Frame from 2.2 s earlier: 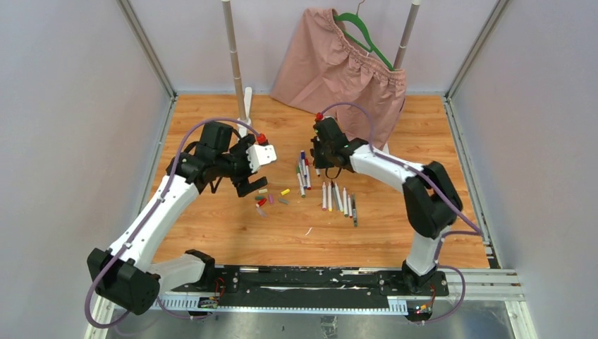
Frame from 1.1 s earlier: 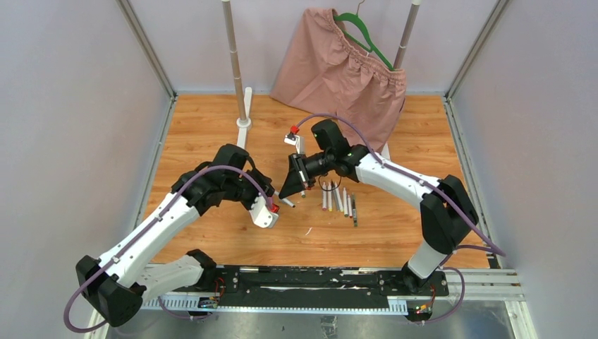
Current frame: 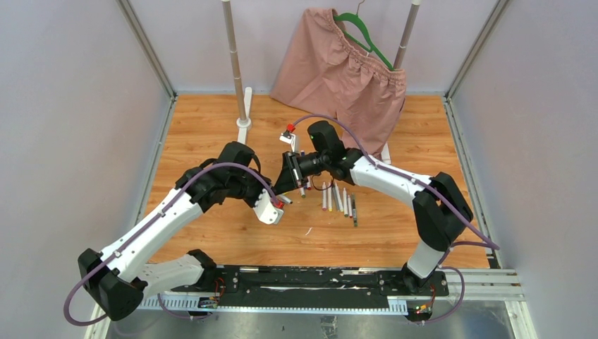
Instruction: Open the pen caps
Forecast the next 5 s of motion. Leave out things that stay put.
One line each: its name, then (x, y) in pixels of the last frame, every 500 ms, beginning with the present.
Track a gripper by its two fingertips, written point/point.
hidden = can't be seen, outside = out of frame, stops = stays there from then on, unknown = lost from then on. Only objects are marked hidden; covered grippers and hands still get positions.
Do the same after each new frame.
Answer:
white pen with black tip: (280, 197) (289, 198) (311, 198) (321, 195) (320, 189) stops
robot's left gripper: (270, 182)/(268, 185) (267, 179)/(265, 182) (257, 168)/(256, 172) (268, 183)/(268, 186) (265, 184)/(267, 187) (267, 186)/(268, 189) (271, 189)/(273, 193) (270, 184)/(273, 191) (256, 164)/(261, 172) stops
robot's right gripper: (271, 194)/(272, 194) (279, 201)/(279, 201) (304, 207)/(304, 207) (320, 189)/(320, 189) (316, 185)/(319, 185) (321, 185)/(325, 185) (320, 177)/(325, 177) (313, 173)/(318, 174) (306, 173)/(311, 173) (308, 174)/(312, 174) (311, 176)/(313, 176)

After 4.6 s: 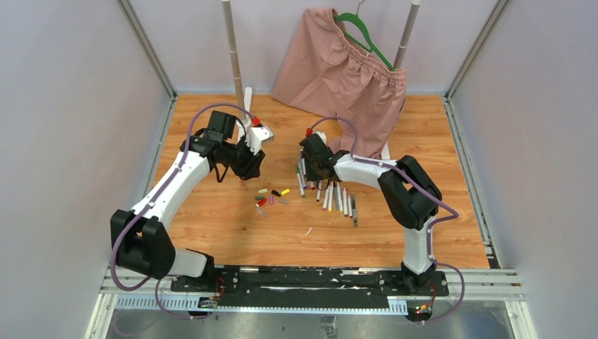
white pen with red tip: (309, 175) (310, 174) (306, 165) (292, 186) (284, 196) (284, 197) (284, 195) (292, 202) (305, 204) (316, 186) (316, 187)
red pen cap: hidden hidden (298, 150) (280, 174) hidden hidden hidden hidden hidden hidden hidden
robot's left gripper: (255, 167)/(260, 175) (253, 160)/(260, 171) (244, 143)/(255, 171) (267, 165)/(259, 192) (271, 176)/(264, 187) (268, 178)/(267, 180) (266, 176)/(265, 178) (266, 174)/(264, 177) (252, 161)/(251, 163) (250, 177)/(250, 179) (247, 189)/(247, 192)
robot's right gripper: (309, 176)/(313, 175) (313, 176)/(315, 176) (306, 165)/(308, 165) (287, 189)/(288, 189) (281, 193)/(282, 193) (276, 191)/(278, 190) (272, 190)/(274, 189) (275, 193)/(275, 193) (300, 216)/(300, 215) (316, 184)/(316, 184) (313, 184)/(314, 184)

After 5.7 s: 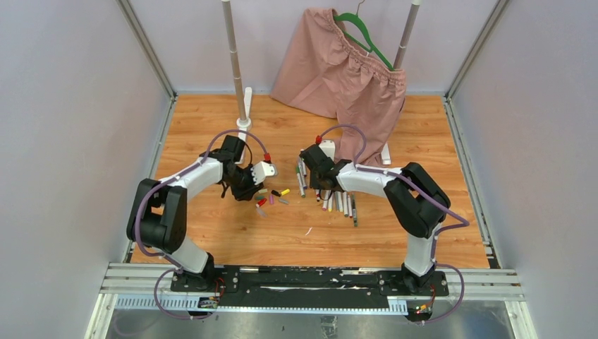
white pen with blue tip: (304, 166) (304, 166) (304, 166) (304, 166) (304, 166) (304, 166) (304, 166) (303, 170) (295, 183) (283, 193) (273, 199)
blue pen cap: (303, 155) (303, 155) (303, 155) (303, 155) hidden hidden hidden hidden (283, 176) hidden hidden
robot's left gripper: (250, 192)/(251, 199) (252, 174)/(254, 181) (251, 174)/(254, 181) (251, 170)/(254, 178) (250, 169)/(254, 177) (251, 170)/(254, 177) (251, 170)/(254, 179) (251, 168)/(255, 177) (250, 163)/(253, 182) (263, 176)/(258, 198) (259, 188)/(258, 191)
robot's right gripper: (315, 183)/(319, 183) (316, 183)/(321, 183) (312, 190)/(318, 190) (304, 174)/(307, 174) (305, 166)/(307, 165) (304, 163)/(306, 163) (303, 165)/(305, 165) (305, 170)/(306, 170) (297, 175)/(298, 175) (276, 195)/(276, 195) (267, 198)/(268, 198)

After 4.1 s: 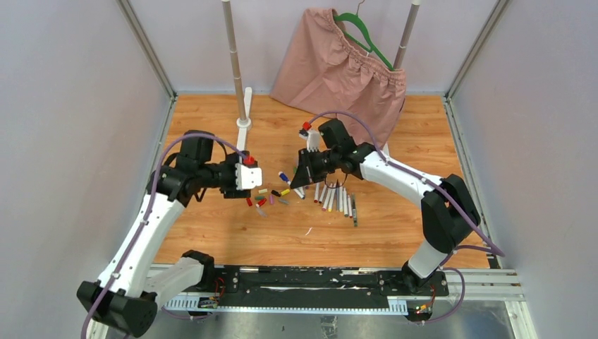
white pen with blue tip: (293, 186) (279, 196) (272, 200) (273, 200) (274, 201) (274, 199) (278, 200) (293, 204) (309, 201) (315, 186) (314, 186)
robot's left gripper: (252, 165)/(253, 187) (264, 181)/(258, 200) (258, 188)/(257, 191) (257, 189)/(256, 192) (259, 184)/(254, 196) (259, 187)/(257, 192) (260, 188)/(259, 191) (247, 172)/(246, 174) (252, 174)/(252, 177) (257, 182)/(258, 184) (255, 188)/(256, 190)
robot's right gripper: (291, 187)/(292, 186) (272, 195)/(273, 194) (266, 198)/(266, 198) (263, 201)/(264, 200) (265, 201)/(265, 201) (261, 198)/(261, 198) (264, 201)/(265, 201) (289, 219)/(290, 219) (308, 189)/(309, 189) (312, 180)/(313, 180) (312, 182)/(314, 182)

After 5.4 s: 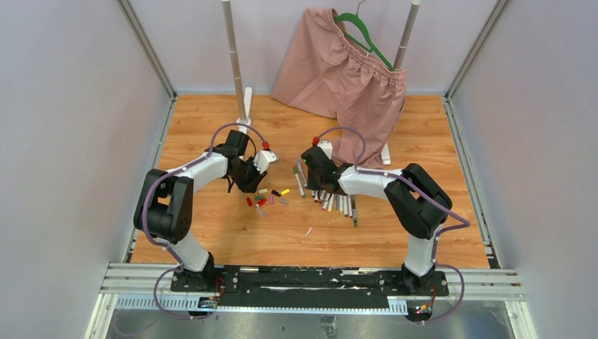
grey-capped pen with blue end: (303, 174) (303, 174) (303, 174) (303, 174) (303, 174) (300, 170) (298, 168) (288, 177) (281, 193) (278, 199) (276, 194)
robot's left gripper: (254, 188)/(256, 191) (253, 185)/(257, 190) (243, 147)/(258, 168) (215, 137)/(236, 157) (217, 137)/(237, 158) (219, 138)/(239, 159) (229, 148)/(244, 173) (239, 159)/(242, 188) (253, 161)/(251, 189) (263, 172)/(256, 191) (257, 185)/(256, 188)
robot's right gripper: (311, 182)/(314, 182) (313, 184)/(318, 184) (304, 161)/(308, 161) (303, 170)/(307, 169) (301, 171)/(306, 171) (302, 173)/(304, 172) (299, 170)/(301, 169) (288, 178)/(289, 177) (277, 192)/(278, 192) (270, 196)/(271, 196) (266, 194)/(267, 194)

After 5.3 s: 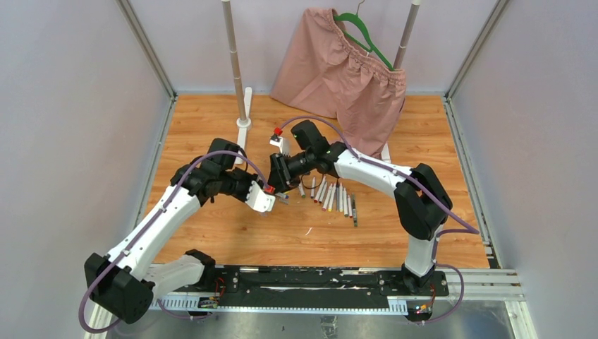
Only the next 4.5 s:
grey-capped pen with blue end: (275, 191) (274, 192) (276, 191) (284, 190) (290, 191) (298, 207) (293, 207) (280, 193) (280, 185) (281, 181)
robot's left gripper: (257, 182)/(256, 185) (255, 180)/(254, 183) (254, 179)/(253, 182) (266, 175)/(265, 178) (273, 174)/(271, 177) (230, 156)/(230, 157) (239, 152)/(237, 172) (261, 173)/(255, 194) (257, 179)/(256, 182) (254, 175)/(253, 178)
robot's right gripper: (264, 196)/(268, 196) (262, 196)/(264, 196) (262, 196)/(263, 196) (274, 196)/(275, 196) (281, 196)/(281, 195) (298, 222)/(299, 222) (289, 213)/(289, 213) (269, 200)/(270, 200) (264, 196)/(267, 196) (263, 192)/(267, 191)

